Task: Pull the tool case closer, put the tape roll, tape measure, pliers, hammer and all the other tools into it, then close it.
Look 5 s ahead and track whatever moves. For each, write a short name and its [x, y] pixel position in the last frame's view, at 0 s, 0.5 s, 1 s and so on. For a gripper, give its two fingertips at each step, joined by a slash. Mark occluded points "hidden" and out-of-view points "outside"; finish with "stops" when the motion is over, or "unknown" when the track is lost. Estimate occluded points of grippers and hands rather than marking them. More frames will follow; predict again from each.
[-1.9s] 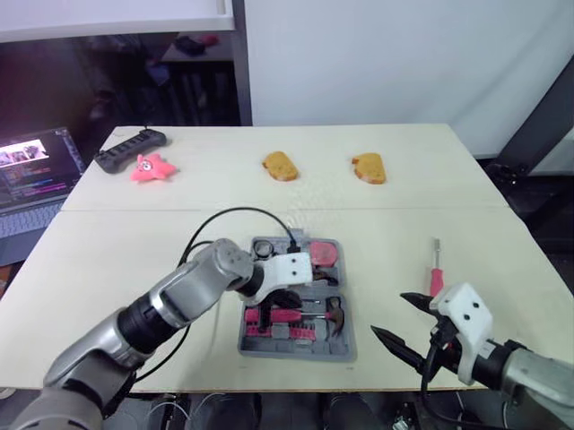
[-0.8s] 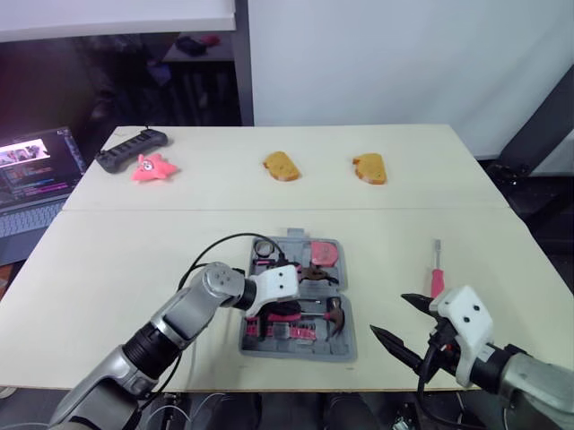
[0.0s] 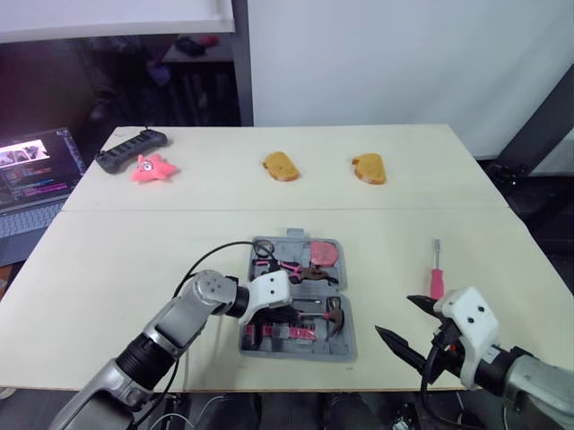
pink-handled screwdriver: [437, 276] [438, 279] [437, 282] [437, 279] [439, 277] [438, 276] [438, 276] [438, 275] [426, 270] [394, 297] [376, 316]
left gripper: [299, 313]/[299, 317] [301, 318]/[301, 322] [303, 325]/[302, 330] [264, 282]/[263, 286] [155, 271]/[163, 289] [96, 260]/[117, 288] [189, 278]/[202, 312] [242, 270]/[247, 316] [238, 274]/[243, 321] stops
right gripper: [375, 326]/[406, 297] [376, 328]/[407, 298] [378, 329]/[410, 299] [396, 323]/[430, 295] [454, 337]/[493, 312] [484, 345]/[525, 321] [446, 310]/[491, 297] [418, 273]/[453, 271] [415, 278]/[435, 275] [387, 310]/[403, 306] [367, 326]/[387, 322]

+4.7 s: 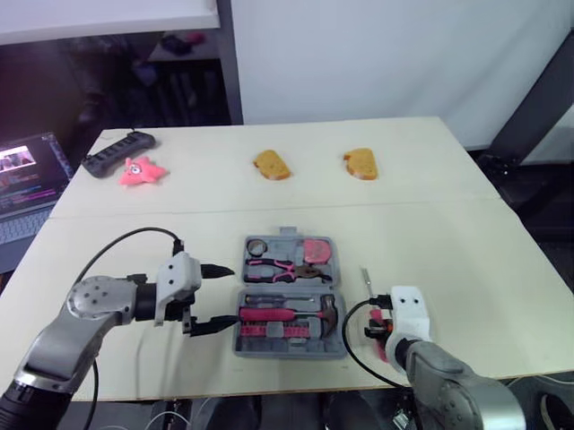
pink-handled screwdriver: [377, 316] [376, 316] [375, 316] [374, 315] [389, 300] [404, 284] [408, 320] [405, 318] [402, 318] [399, 319] [398, 294]
left gripper: [235, 272]/[240, 318] [238, 275]/[244, 322] [242, 277]/[247, 325] [245, 279]/[250, 329] [241, 276]/[247, 323] [237, 272]/[244, 317] [235, 272]/[242, 317] [235, 272]/[241, 317] [238, 272]/[242, 317] [238, 273]/[242, 318] [240, 258]/[248, 302]
right gripper: [369, 331]/[386, 326] [366, 323]/[387, 320] [363, 316]/[389, 314] [361, 309]/[391, 307] [378, 296]/[397, 291] [395, 282]/[404, 275] [395, 311]/[410, 306] [380, 306]/[420, 300] [381, 308]/[414, 303] [394, 318]/[404, 315] [395, 299]/[404, 296]

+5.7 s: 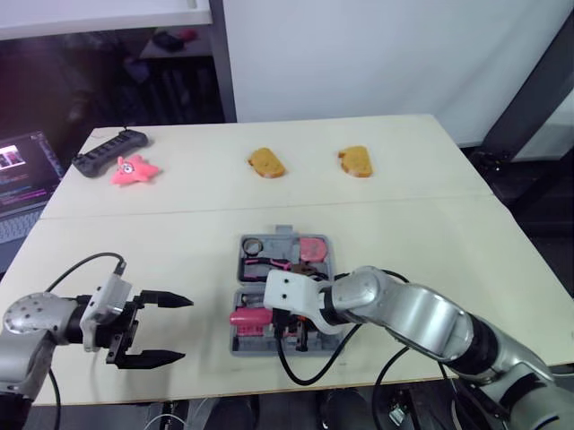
grey tool case: [286, 296] [286, 296] [286, 296] [285, 296] [284, 296] [284, 296] [286, 296] [287, 296] [289, 297] [289, 301] [289, 309]
pink-handled screwdriver: [287, 319] [286, 331] [285, 344] [284, 344] [283, 344] [283, 344] [284, 344] [285, 344] [286, 343] [287, 351] [287, 361]
pink-handled hammer: [284, 313] [284, 313] [284, 313] [284, 313] [283, 314] [283, 314] [284, 314] [285, 314] [286, 314] [287, 320] [287, 328]
pink and black pliers: [283, 270] [283, 270] [283, 270] [283, 270] [283, 270] [283, 270] [283, 270] [284, 270] [285, 270] [286, 275] [285, 282]
pink tape measure: [312, 249] [312, 249] [312, 249] [312, 249] [311, 249] [311, 249] [312, 249] [313, 249] [314, 249] [315, 255] [316, 261]
clear tester screwdriver: [275, 298] [275, 298] [275, 298] [275, 298] [274, 298] [274, 298] [275, 298] [276, 298] [277, 297] [278, 303] [278, 311]
pink bit holder: [271, 330] [271, 330] [271, 330] [270, 330] [270, 330] [270, 330] [271, 330] [272, 330] [273, 330] [274, 337] [273, 345]
left gripper: [194, 303]/[186, 355] [196, 310]/[187, 364] [197, 316]/[188, 373] [196, 314]/[189, 370] [196, 313]/[189, 368] [196, 313]/[189, 368] [196, 315]/[189, 370] [194, 297]/[205, 333] [231, 275]/[229, 279] [239, 286]/[237, 289] [246, 297]/[243, 300]
right gripper: [292, 323]/[292, 315] [291, 335]/[291, 327] [289, 348]/[289, 340] [288, 347]/[288, 340] [285, 340]/[285, 336] [282, 344]/[282, 339] [282, 345]/[282, 340] [281, 305]/[283, 301] [355, 293]/[358, 289] [338, 293]/[341, 290] [324, 296]/[327, 293]

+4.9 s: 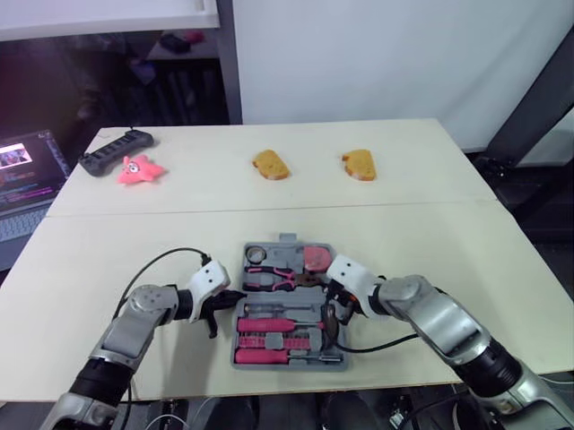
grey tool case: [290, 305] [285, 321] [282, 324] [280, 324] [281, 324] stops
pink-handled screwdriver: [288, 357] [283, 375] stops
pink-handled hammer: [288, 325] [284, 340] stops
pink and black pliers: [286, 279] [282, 291] [279, 294] [276, 295] [278, 295] [280, 295] [285, 295] [284, 295] stops
pink tape measure: [317, 259] [315, 269] [311, 271] [307, 271] [308, 271] [310, 271] [315, 271] [313, 271] stops
black tape roll: [256, 255] [253, 265] [248, 268] [244, 270] [245, 270] [248, 269] [252, 268] [251, 268] [249, 269] stops
clear tester screwdriver: [279, 308] [275, 322] [272, 325] stops
pink bit holder: [274, 342] [269, 358] [267, 362] stops
left gripper: [247, 295]/[244, 297] [242, 307]/[239, 310] [239, 311]/[237, 314] [237, 314]/[234, 316] [238, 314]/[236, 316] [236, 316]/[234, 319] [220, 327]/[218, 331] [238, 342]/[236, 346] [255, 354]/[253, 358] [262, 355]/[260, 358] [260, 355]/[259, 358]
right gripper: [325, 294]/[327, 290] [322, 307]/[325, 303] [319, 308]/[322, 304] [316, 306]/[318, 303] [317, 306]/[320, 303] [325, 306]/[328, 302] [360, 302]/[361, 298] [356, 296]/[357, 292] [349, 289]/[351, 286] [332, 282]/[334, 279] [309, 279]/[310, 276]

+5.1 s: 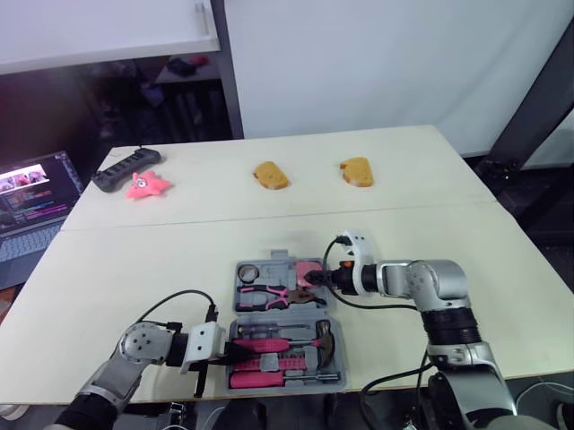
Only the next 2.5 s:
grey tool case: [284, 326] [281, 324] [277, 321] [272, 339] [274, 345] [276, 351]
pink and black pliers: [281, 297] [277, 296] [273, 294] [267, 304] hidden hidden
pink tape measure: [309, 273] [306, 269] [306, 266] [305, 292] hidden hidden
black tape roll: [248, 273] [242, 270] [234, 267] [226, 294] hidden hidden
left gripper: [260, 355]/[258, 358] [257, 355]/[256, 358] [255, 354]/[253, 357] [175, 325]/[173, 330] [172, 317]/[170, 321] [170, 309]/[168, 313]
right gripper: [304, 279]/[305, 275] [298, 263]/[299, 260] [293, 258]/[294, 254] [294, 295]/[308, 273] [342, 311]/[355, 281] [389, 327]/[403, 288]

